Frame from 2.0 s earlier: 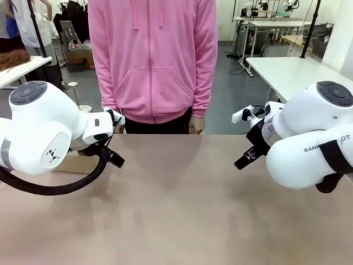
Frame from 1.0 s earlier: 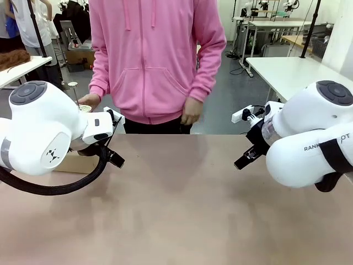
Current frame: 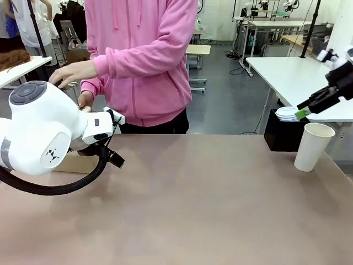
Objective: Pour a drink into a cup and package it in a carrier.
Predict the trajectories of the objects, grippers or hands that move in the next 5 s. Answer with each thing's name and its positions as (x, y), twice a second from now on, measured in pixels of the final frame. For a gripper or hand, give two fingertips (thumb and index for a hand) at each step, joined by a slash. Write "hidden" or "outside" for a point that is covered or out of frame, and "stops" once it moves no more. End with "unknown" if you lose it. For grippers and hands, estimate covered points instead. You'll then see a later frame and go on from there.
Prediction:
glass French press: (87, 126) (87, 126) (87, 126) (87, 126) (87, 126) (87, 126) (87, 126) (87, 126) (87, 126) (99, 123) (118, 99)
hand on the left: (80, 105)/(84, 111) (80, 105)/(84, 111) (80, 105)/(84, 111) (80, 105)/(84, 111) (80, 105)/(84, 111) (80, 105)/(84, 111) (81, 105)/(84, 111) (81, 105)/(84, 111) outside outside (118, 76)/(121, 84)
hand on the right: (62, 84)/(50, 82) (66, 91)/(54, 87) (66, 93)/(54, 89) (68, 95)/(56, 91) (70, 97)/(58, 93) (73, 101)/(61, 96) (76, 104)/(64, 100) (79, 107)/(66, 104) (80, 109)/(67, 106) (89, 107)/(78, 104) (110, 80)/(100, 78)
robot's right gripper: (297, 110)/(296, 117) (296, 112)/(295, 119) (310, 107)/(313, 112) outside (352, 118)/outside (340, 131)/(347, 143) (323, 138)/(329, 150) (317, 140)/(323, 151) (306, 140)/(311, 151) (301, 141)/(304, 150) (301, 141)/(304, 150)

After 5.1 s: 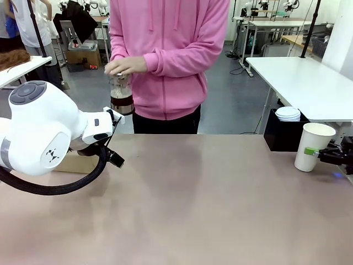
glass French press: (121, 93) (111, 86) (103, 89) (113, 91) (140, 92) (167, 93) (195, 94) (196, 98) (196, 97) (198, 96) (199, 95)
white paper cup: (313, 147) (316, 123) (256, 107) (226, 112) (224, 115) (221, 118) (218, 121) stops
hand on the left: (118, 76)/(121, 84) outside outside outside outside outside (187, 70)/(188, 81) (195, 74)/(195, 83) (200, 74)/(200, 84) (204, 74)/(204, 84) (208, 73)/(207, 83)
hand on the right: (115, 73)/(105, 71) (108, 61)/(95, 60) (98, 67)/(84, 63) (110, 67)/(98, 63) (140, 65)/(135, 66) (170, 62)/(171, 68) (200, 60)/(208, 70) (212, 76)/(218, 80) (213, 78)/(222, 87) (212, 80)/(223, 90) (213, 81)/(224, 92)
robot's right gripper: (301, 141)/(304, 150) (302, 116)/(302, 122) (246, 103)/(241, 108) (221, 107)/(213, 112) (214, 116)/(206, 122) stops

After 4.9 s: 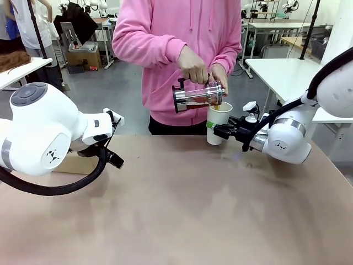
glass French press: (199, 96) (200, 95) (195, 101) (168, 108) (126, 116) (98, 122) (92, 125) (87, 126) stops
hand on the left: (207, 73)/(206, 83) (211, 71)/(210, 82) (194, 79)/(191, 90) (164, 88)/(162, 97) (124, 96)/(126, 103) (99, 102)/(101, 108) (93, 105)/(95, 110) (96, 111)/(98, 116) (140, 133)/(136, 138) (157, 132)/(153, 135) (173, 127)/(170, 134)
hand on the right: (213, 81)/(223, 92) (215, 82)/(226, 93) (202, 79)/(212, 86) (171, 83)/(174, 87) (128, 91)/(121, 93) (106, 96)/(95, 98) (116, 97)/(110, 100) (139, 99)/(137, 103) (210, 107)/(214, 113) (262, 100)/(274, 103) (254, 99)/(266, 103)

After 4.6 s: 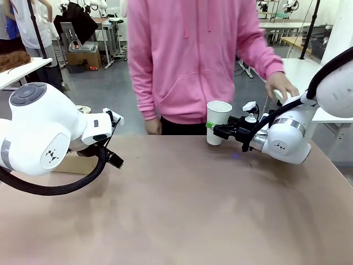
glass French press: (87, 126) (87, 126) (87, 126) (87, 126) (87, 126) (87, 126) (87, 126) (87, 126) (87, 126) (87, 126) (103, 121)
white paper cup: (218, 123) (218, 123) (217, 123) (217, 123) (218, 123) (218, 124) (218, 123) (218, 123) (218, 123) (218, 123) (222, 114)
white plastic lid: hidden hidden hidden (218, 105) (219, 107) (220, 108) (220, 106) (220, 106) (220, 105) (220, 105) (224, 95)
hand on the left: (161, 131)/(156, 135) (176, 125)/(174, 134) (191, 119)/(191, 133) (207, 113)/(208, 132) (208, 113)/(209, 132) (209, 113)/(210, 132) (206, 114)/(209, 132) (197, 116)/(197, 133) (145, 131)/(139, 134) (108, 115)/(109, 120) (100, 101)/(104, 108)
hand on the right: (272, 98)/(286, 101) (250, 99)/(261, 104) (227, 99)/(236, 107) (204, 100)/(211, 110) (206, 105)/(210, 114) (207, 105)/(219, 115) (204, 99)/(217, 109) (208, 100)/(217, 109) (227, 109)/(233, 114) stops
robot's right gripper: (214, 117)/(206, 122) (214, 117)/(206, 122) (214, 117)/(206, 122) (214, 117)/(206, 122) (215, 117)/(207, 123) (215, 118)/(207, 124) (215, 117)/(206, 123) (214, 117)/(206, 123) (214, 117)/(206, 123) (214, 117)/(206, 123) (217, 110)/(209, 115)

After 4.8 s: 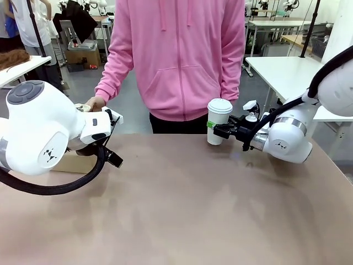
glass French press: (87, 126) (127, 113) (168, 100) (216, 92) (250, 78) (270, 59) (298, 57) (314, 56) stops
white paper cup: (218, 123) (227, 101) (236, 80) (240, 72) stops
white plastic lid: (220, 105) (230, 79) (240, 53) (244, 42) stops
hand on the left: (85, 105)/(90, 112) (123, 94)/(125, 102) (160, 83)/(160, 92) (206, 78)/(205, 86) (241, 66)/(242, 72) (264, 49)/(265, 55) (288, 43)/(289, 49) (301, 42)/(302, 49) (297, 41)/(298, 48) (296, 42)/(297, 49) (297, 47)/(298, 53)
robot's left gripper: (120, 165)/(101, 153) (120, 165)/(101, 153) (120, 165)/(101, 153) (120, 165)/(101, 153) (120, 165)/(101, 153) (120, 165)/(101, 153) (120, 156)/(99, 145) (102, 110)/(76, 101) (78, 105)/(51, 101) (79, 109)/(52, 107) (77, 112)/(50, 111)
robot's right gripper: (215, 117)/(207, 123) (223, 90)/(215, 95) (234, 66)/(226, 71) (231, 66)/(225, 71) stops

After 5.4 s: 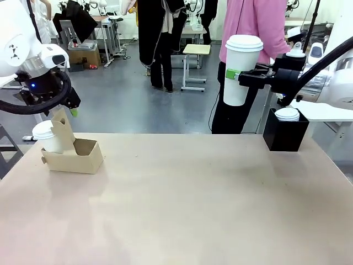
brown cardboard cup carrier: (72, 150) (72, 150) (71, 150) (69, 149) (72, 144) (99, 144) (144, 161) (167, 173) (177, 179) stops
white lidded takeaway cup: (52, 143) (52, 143) (51, 143) (49, 142) (52, 137) (77, 135) (123, 152) (148, 165) (159, 172) (161, 174) (161, 174)
hand on the left: outside outside outside outside (209, 79)/(207, 82) (191, 78)/(188, 81) (172, 80)/(169, 83) outside outside outside (147, 103)/(145, 106)
hand on the right: outside outside outside outside outside outside outside (215, 85)/(217, 89) (218, 89)/(220, 92) (216, 91)/(217, 94) (209, 92)/(211, 96)
robot's left gripper: (69, 118)/(57, 117) (63, 120)/(59, 120) (62, 121)/(61, 121) (62, 121)/(61, 121) (59, 111)/(58, 111) (90, 100)/(89, 100) (143, 120)/(142, 120) (171, 135)/(170, 135) (182, 144)/(181, 144) (183, 147)/(183, 148) (195, 145)/(172, 146)

